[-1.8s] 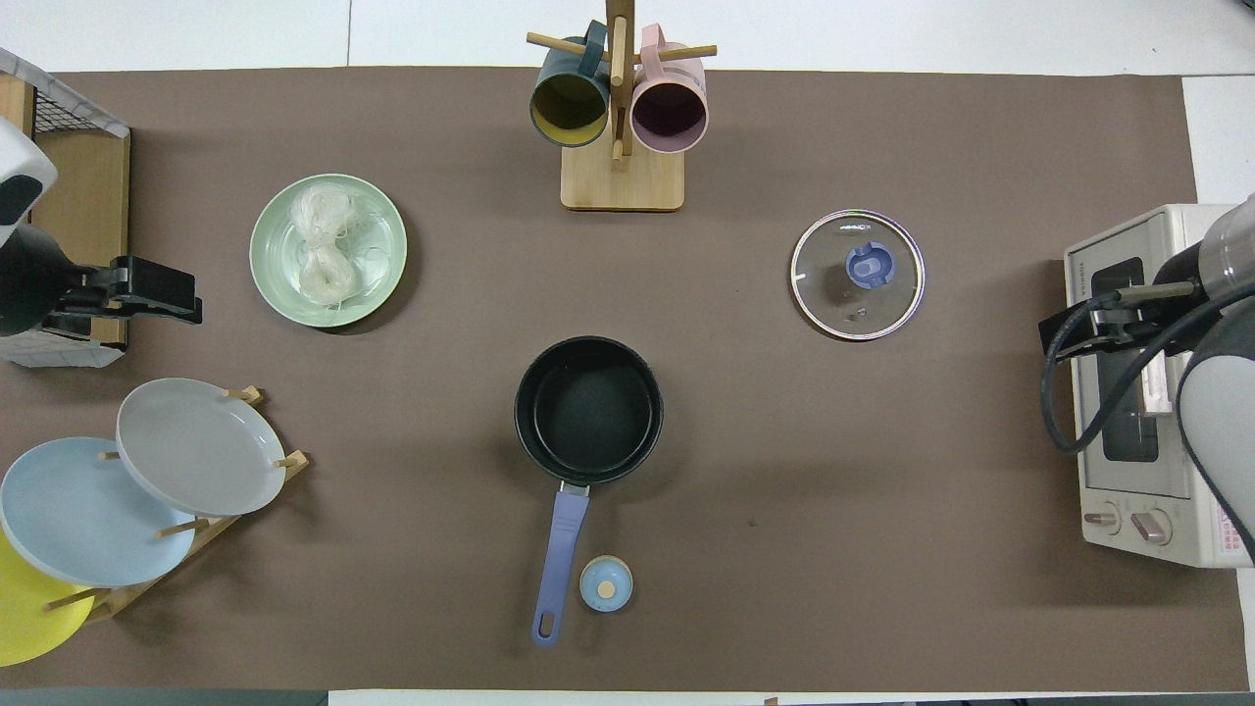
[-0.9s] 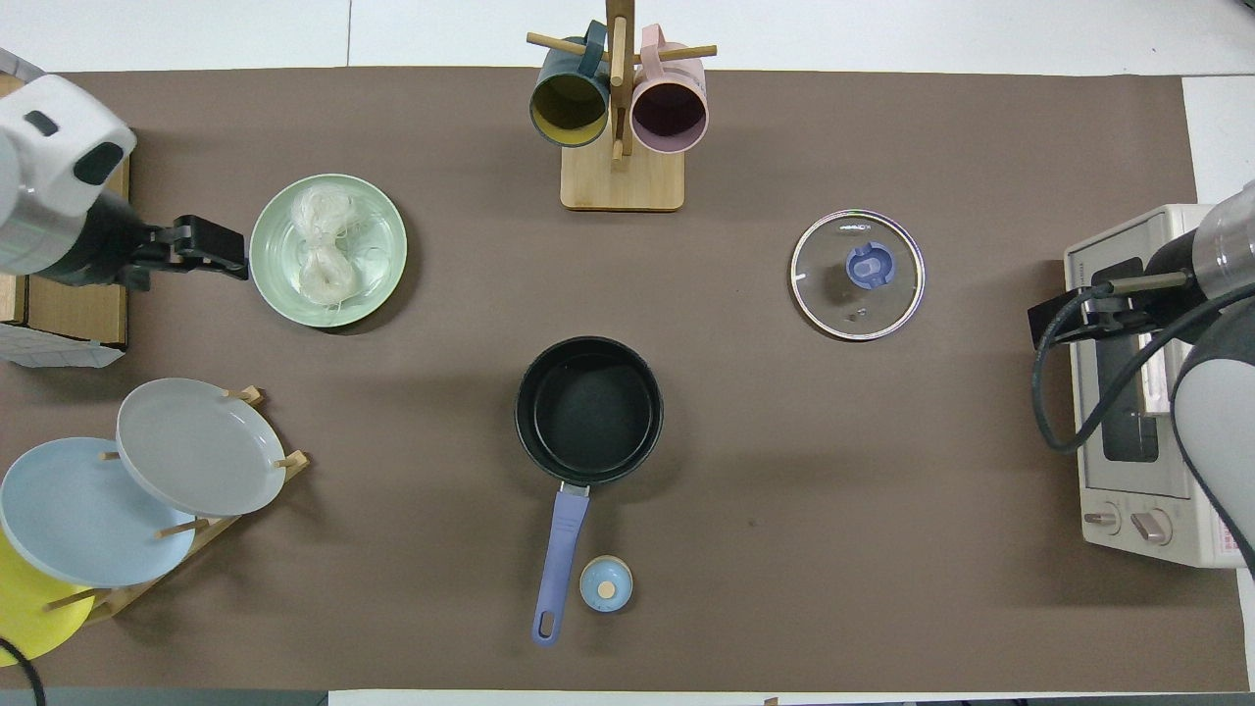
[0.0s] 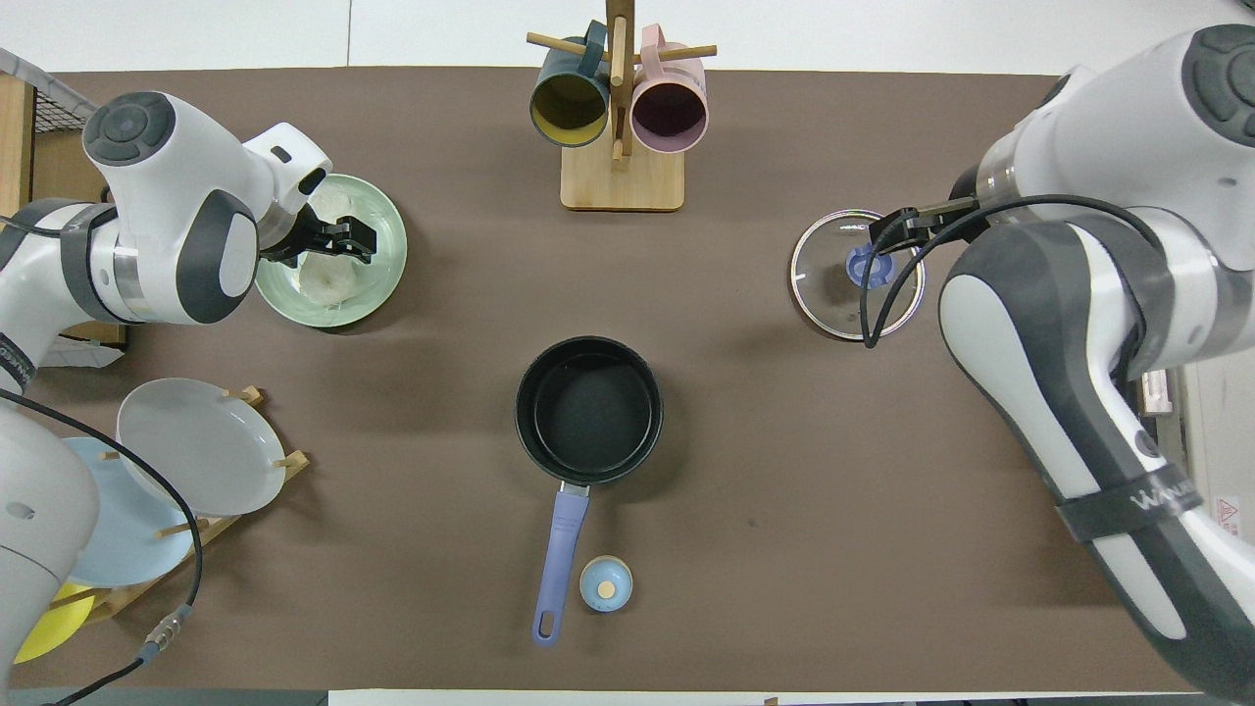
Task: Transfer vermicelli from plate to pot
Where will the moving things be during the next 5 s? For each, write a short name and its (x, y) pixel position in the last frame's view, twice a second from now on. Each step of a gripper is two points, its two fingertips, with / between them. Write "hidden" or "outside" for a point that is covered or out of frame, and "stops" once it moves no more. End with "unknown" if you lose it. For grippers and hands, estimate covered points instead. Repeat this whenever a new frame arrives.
white vermicelli bundle: (326, 245) (326, 243) (328, 238) (457, 326) (550, 395) (572, 404) (581, 406) (587, 411) (588, 412) (588, 412) hidden
glass lid with blue knob: (857, 275) (857, 275) (857, 275) (857, 275) (857, 275) (858, 275) (861, 275) (869, 270) (839, 277) (711, 324) (606, 386)
robot's left gripper: (361, 251)/(293, 256) (346, 259)/(318, 261) (320, 234)/(297, 239) (482, 334)/(455, 340) (582, 424)/(559, 429) (591, 410)/(569, 415) (602, 407)/(582, 412) (613, 408)/(552, 421) (473, 326)/(380, 346) (231, 273)/(132, 280) (205, 272)/(104, 278)
robot's right gripper: (966, 231)/(883, 245) (919, 235)/(845, 246) (901, 235)/(834, 253) (889, 244)/(825, 263) (889, 248)/(829, 268) (886, 250)/(837, 268) (882, 251)/(839, 267) (891, 246)/(846, 263) (863, 253)/(816, 270) (736, 306)/(681, 314) (635, 369)/(578, 370)

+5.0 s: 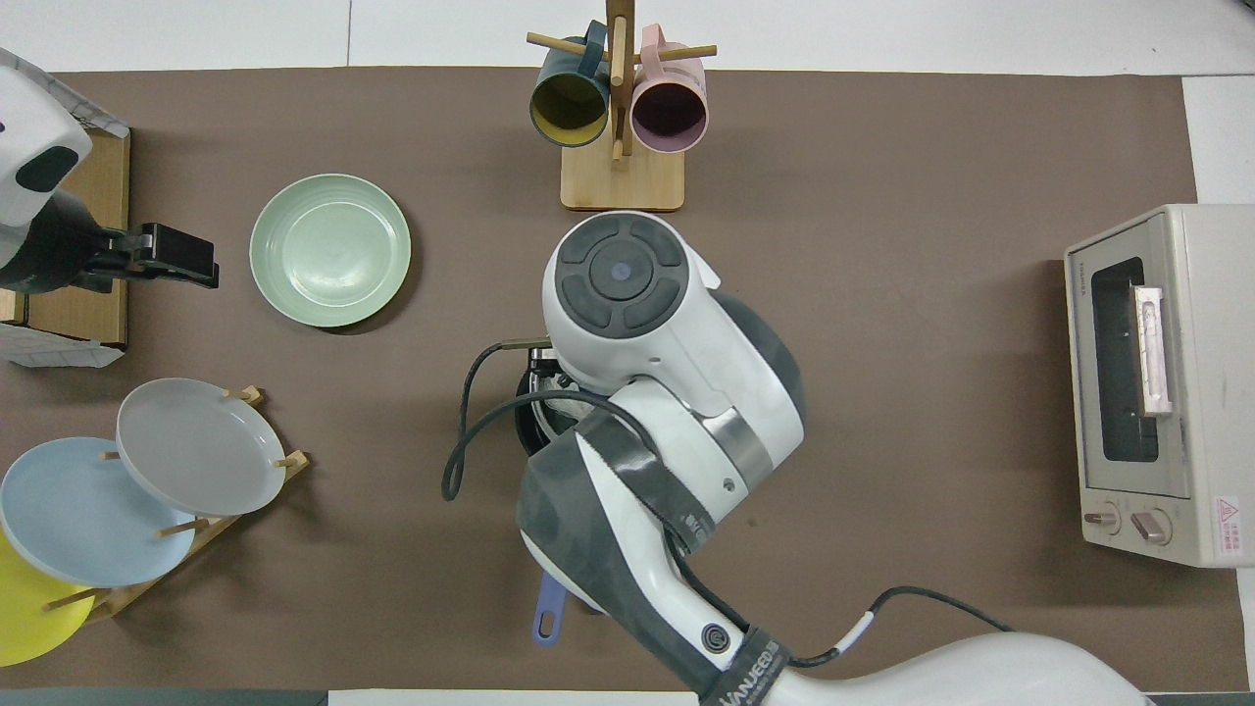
glass lid with blue knob: (606, 386) (589, 401) (578, 410) (574, 413) (568, 418) (569, 418) (572, 419) (577, 417) (589, 412) stops
robot's left gripper: (205, 272)/(104, 278) (184, 278)/(77, 282) (202, 299)/(95, 304) (222, 307)/(117, 314) (217, 307)/(112, 312) (185, 304)/(79, 311) stops
robot's right gripper: (635, 369)/(578, 370) (598, 406)/(545, 405) (604, 404)/(552, 402) (604, 400)/(552, 398) (602, 397)/(545, 394) (606, 397)/(551, 395) (607, 396)/(557, 395) (614, 394)/(564, 394) stops

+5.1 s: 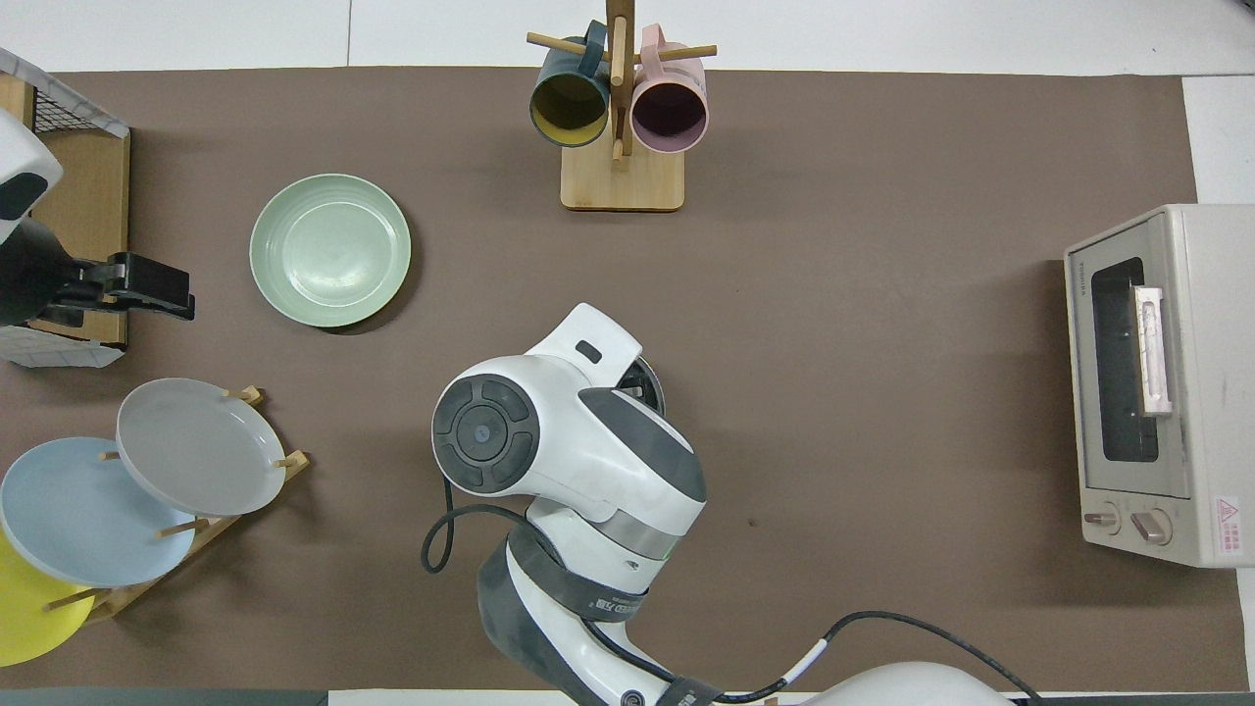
robot's right gripper: (615, 388)/(565, 394) (618, 386)/(568, 394) (619, 386)/(563, 395) (626, 363)/(547, 374) (690, 331)/(601, 333) (908, 325)/(800, 321) (1056, 344)/(942, 349) (1074, 358)/(961, 370) (1112, 338)/(1003, 362) (1119, 344)/(1012, 365) (1130, 349)/(1023, 369)

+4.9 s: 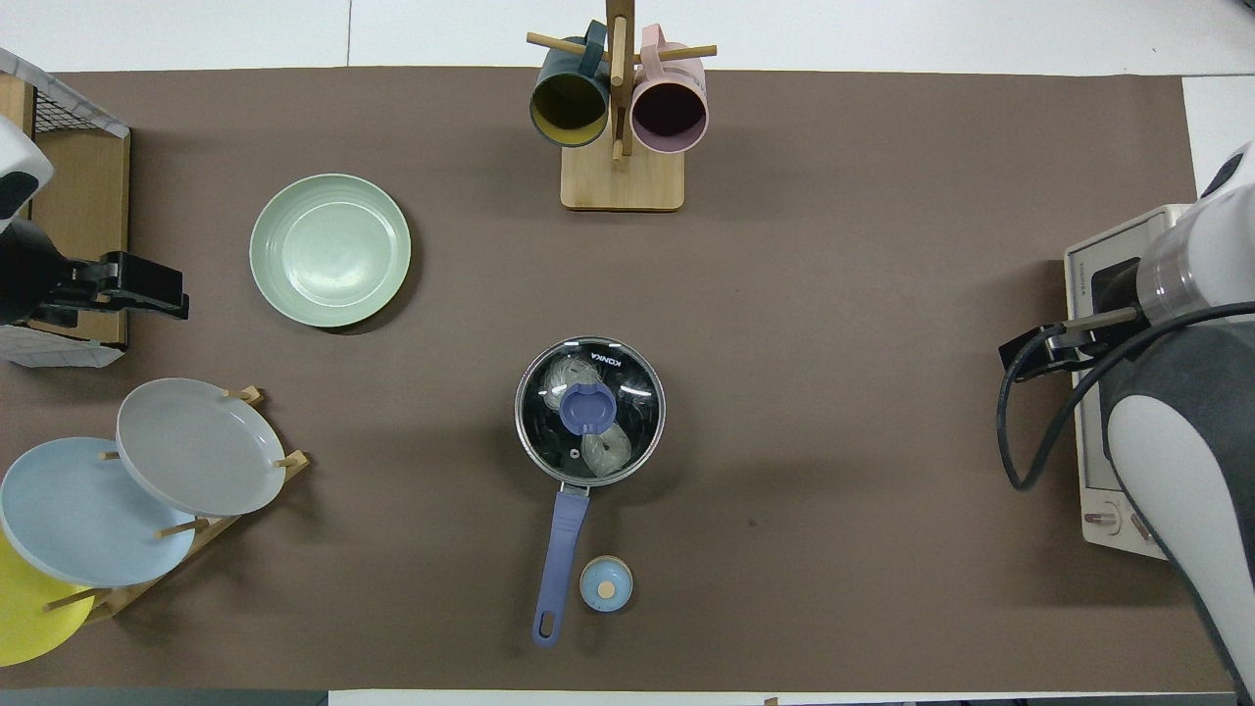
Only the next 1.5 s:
robot's right gripper: (1126, 349)/(1019, 369) (1170, 347)/(1062, 365) (1187, 351)/(1079, 364) (1167, 352)/(1062, 365)

